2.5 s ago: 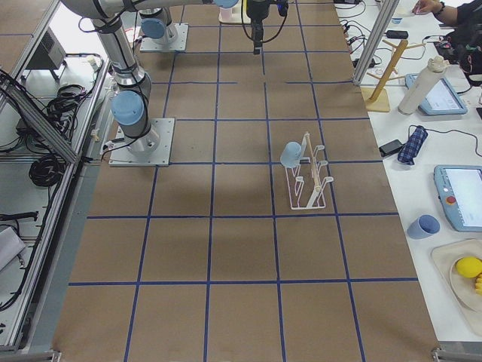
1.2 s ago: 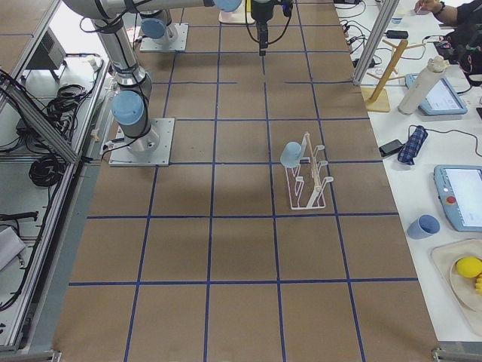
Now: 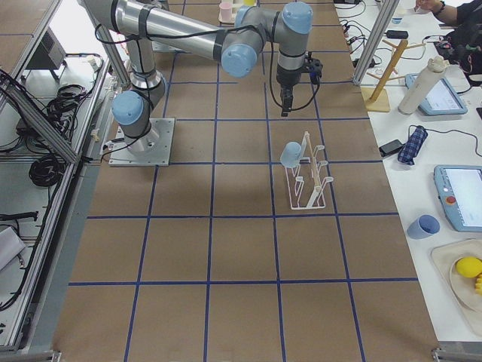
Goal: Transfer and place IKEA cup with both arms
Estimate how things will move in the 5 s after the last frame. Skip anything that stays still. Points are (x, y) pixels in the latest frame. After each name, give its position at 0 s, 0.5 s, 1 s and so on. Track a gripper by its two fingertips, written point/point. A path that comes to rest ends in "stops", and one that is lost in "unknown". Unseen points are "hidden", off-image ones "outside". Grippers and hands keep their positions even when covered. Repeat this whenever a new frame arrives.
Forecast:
light blue cup: (291, 155) (291, 155) (291, 155) (291, 155) (291, 155) (291, 155) (291, 153) (287, 144) (279, 126) (263, 95) hidden
robot's right gripper: (282, 93)/(283, 111) (292, 117)/(296, 134) (294, 133)/(298, 152) (293, 137)/(296, 155) (292, 140)/(295, 158) (292, 141)/(295, 159) (292, 144)/(294, 157) (294, 141)/(296, 154) (286, 120)/(289, 134) (269, 89)/(270, 104) (262, 54)/(258, 71)

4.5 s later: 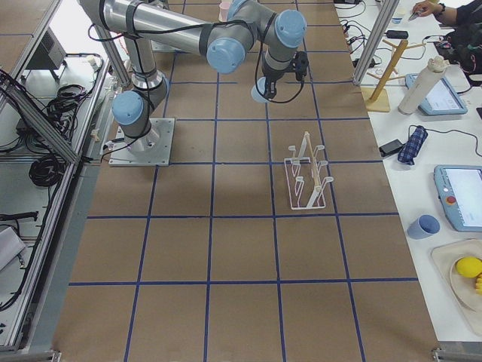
robot's left gripper: outside outside (251, 10)/outside (247, 18)/outside (246, 22)/(247, 1) (245, 22)/outside (244, 25)/(245, 2) (243, 22)/outside (243, 14)/(243, 2) (244, 8)/(244, 6) (243, 7)/(243, 6)
robot's right gripper: (268, 86)/(269, 101) (262, 51)/(259, 69) (265, 30)/(260, 47) (263, 11)/(260, 30) (253, 1)/(253, 20) outside/(251, 17) outside/(249, 13) outside/(249, 10) outside/(249, 10) outside/(249, 10) outside/(249, 16)

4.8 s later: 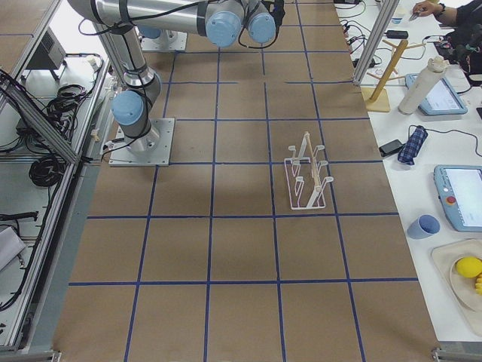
robot's left gripper: (243, 7)/(243, 6) (243, 7)/(243, 6) (244, 11)/(244, 9) (252, 21)/(252, 20) (253, 30)/(254, 30) (249, 13)/(249, 14) (247, 4)/(247, 4) (249, 8)/(248, 8) stops
robot's right gripper: outside/(249, 15) outside/(250, 14) outside/(257, 17) (263, 10)/(259, 36) (255, 34)/(251, 58) (246, 58)/(244, 77) (248, 64)/(245, 79) (257, 47)/(255, 61) (263, 42)/(263, 57) (263, 46)/(264, 60) (264, 46)/(264, 60)

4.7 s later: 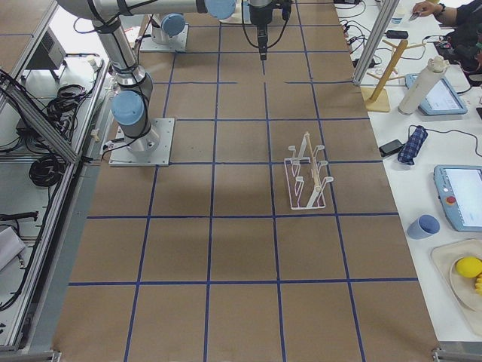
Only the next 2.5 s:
robot's left gripper: (249, 11)/(249, 12) (249, 12)/(248, 13) (252, 8)/(247, 11) outside/(256, 5) outside/(263, 1) outside

